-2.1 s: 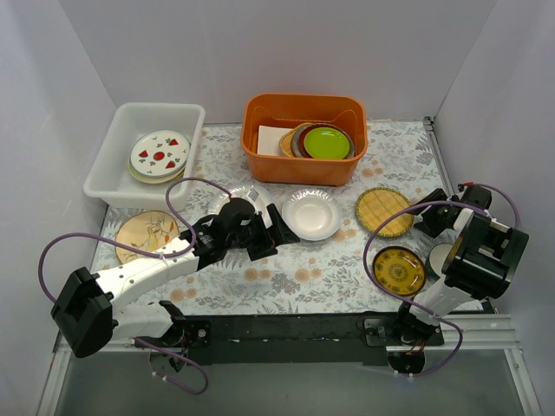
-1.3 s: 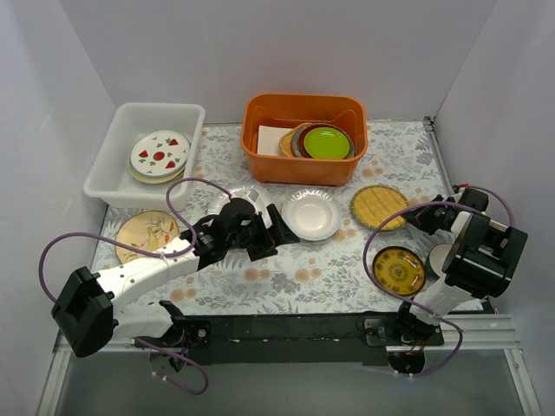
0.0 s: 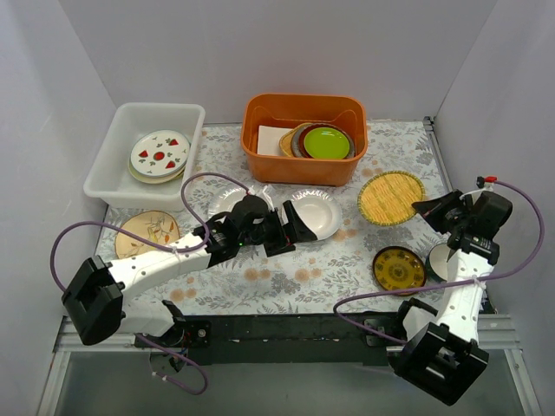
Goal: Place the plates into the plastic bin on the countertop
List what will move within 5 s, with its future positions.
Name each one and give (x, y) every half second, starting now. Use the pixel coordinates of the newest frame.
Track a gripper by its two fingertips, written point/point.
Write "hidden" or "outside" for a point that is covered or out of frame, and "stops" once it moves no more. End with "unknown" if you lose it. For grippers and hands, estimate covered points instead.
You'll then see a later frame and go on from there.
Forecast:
yellow woven plate: (392, 198) (379, 197) (350, 199) (341, 194) (339, 188) (331, 187) (315, 186) (277, 161) (222, 149) (180, 142) (162, 139)
robot's left gripper: (295, 247)/(316, 237) (313, 237)/(331, 225) (324, 227)/(340, 217) (327, 220)/(335, 215) (328, 206)/(330, 205) (322, 210)/(323, 209) (305, 206)/(306, 205) (271, 178)/(272, 177) (221, 168)/(222, 166) (180, 163)/(181, 161) (161, 157)/(161, 155)
robot's right gripper: (416, 204)/(416, 204) (404, 203)/(404, 203) (377, 201)/(377, 201) (367, 194)/(367, 194) (367, 191)/(367, 191) (357, 188)/(368, 198) (356, 187)/(368, 198) (356, 186)/(368, 197) (356, 187)/(369, 198) (355, 191)/(368, 202) (354, 193)/(368, 204)

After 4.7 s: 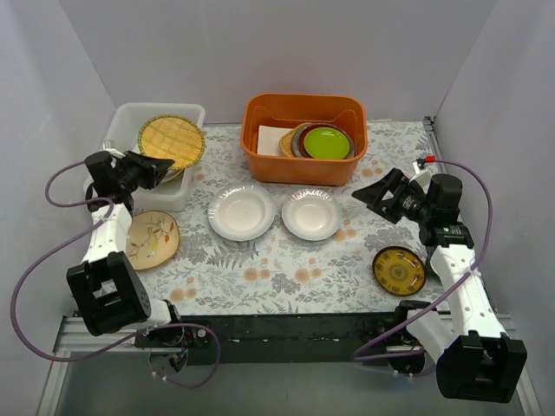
yellow woven plate: (172, 142) (157, 139) (156, 147) (154, 153) (155, 155) (159, 153) (160, 155) (156, 160) stops
robot's left gripper: (172, 162)/(172, 160) (159, 159)/(159, 157) (157, 164)/(157, 162) (155, 168)/(155, 166) (154, 169)/(155, 162) (156, 169)/(158, 154) (152, 176)/(160, 151) (143, 183)/(158, 159) (142, 169)/(164, 150) (151, 169)/(177, 148) (152, 181)/(178, 160)
robot's right gripper: (354, 192)/(367, 204) (355, 197)/(370, 208) (356, 199)/(373, 210) (355, 203)/(373, 214) (355, 205)/(372, 216) (355, 205)/(372, 216) (354, 204)/(371, 215) (354, 204)/(371, 215) (353, 206)/(370, 216) (335, 224)/(353, 229) (284, 248)/(304, 247)

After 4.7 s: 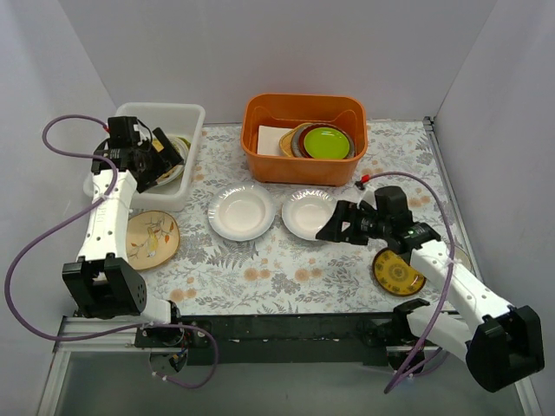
beige bird-patterned plate: (147, 240) (147, 240) (147, 240) (147, 240) (147, 240) (147, 240) (147, 240) (147, 240) (150, 241) (158, 244) (181, 249)
robot's left gripper: (156, 182)/(182, 162) (150, 180)/(177, 159) (149, 181)/(176, 160) (146, 181)/(173, 160) (142, 180)/(170, 157) (145, 182)/(172, 160) (147, 183)/(174, 161) (149, 185)/(176, 163) stops
robot's right gripper: (316, 235)/(335, 237) (258, 252)/(277, 249) (202, 262)/(220, 255) (176, 259)/(192, 254) (172, 264)/(188, 262) (174, 255)/(188, 256) (170, 245)/(182, 248) (173, 240)/(180, 243) (176, 241)/(177, 241) (185, 242)/(186, 242) (205, 245)/(206, 246)

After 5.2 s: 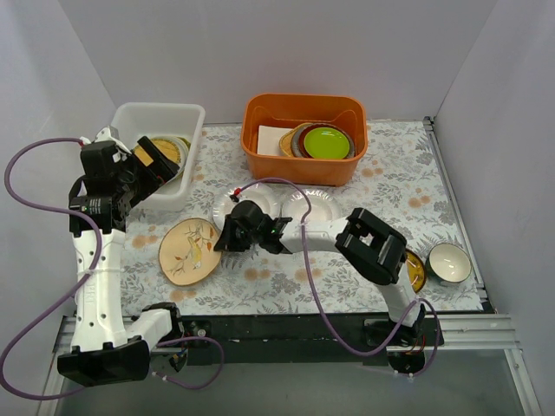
beige bird-patterned plate: (190, 251) (221, 218) (252, 200) (253, 198) (245, 201) (241, 202) (243, 202) (242, 197) (231, 177) (196, 153) (175, 147)
robot's left gripper: (151, 186)/(177, 165) (160, 187)/(186, 169) (194, 200)/(213, 189) (208, 210)/(219, 200) (216, 212)/(222, 205) (219, 208)/(220, 207) (220, 211)/(221, 209) (218, 204)/(219, 202) (212, 187)/(214, 185) (169, 163)/(170, 160) (158, 161)/(159, 158)
robot's right gripper: (215, 247)/(216, 247) (246, 222)/(247, 222) (285, 201)/(286, 202) (284, 203)/(285, 203) (276, 206)/(277, 206) (270, 205)/(271, 205) (259, 198)/(275, 204) (272, 191)/(290, 199) (302, 184)/(329, 191) (323, 185)/(353, 190) (323, 188)/(353, 191)

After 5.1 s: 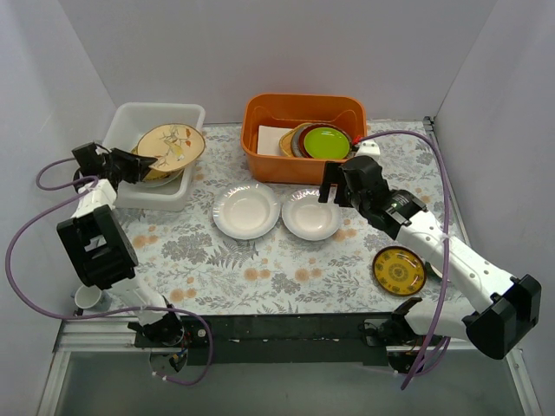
beige bird-patterned plate: (171, 147) (161, 150) (154, 153) (156, 158) (157, 162) stops
robot's left gripper: (155, 162)/(155, 159) (141, 160)/(142, 157) (140, 167)/(140, 164) (141, 172)/(143, 163) (141, 181)/(145, 158) (123, 185)/(134, 161) (146, 153)/(168, 132) (208, 178)/(231, 160) (238, 229)/(258, 210) (233, 261)/(249, 241) (230, 260)/(244, 243)
robot's right gripper: (322, 189)/(352, 191) (316, 192)/(346, 193) (314, 192)/(344, 192) (313, 192)/(342, 192) (314, 191)/(343, 192) (312, 191)/(341, 192) stops

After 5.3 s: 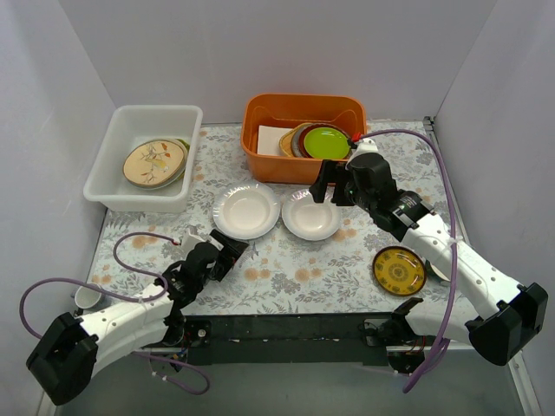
large white scalloped plate: (246, 211) (246, 211) (246, 211) (247, 210) (247, 210) (241, 214) (238, 222) (241, 230) (241, 231) (239, 213) (240, 194)
robot's left gripper: (233, 260)/(246, 243) (235, 253)/(246, 238) (236, 242)/(242, 231) (239, 234)/(240, 230) (238, 230)/(238, 228) (231, 234)/(232, 232) (228, 241)/(229, 239) (225, 246)/(226, 244) (224, 245)/(225, 243) (221, 229)/(222, 227) (222, 210)/(223, 208)

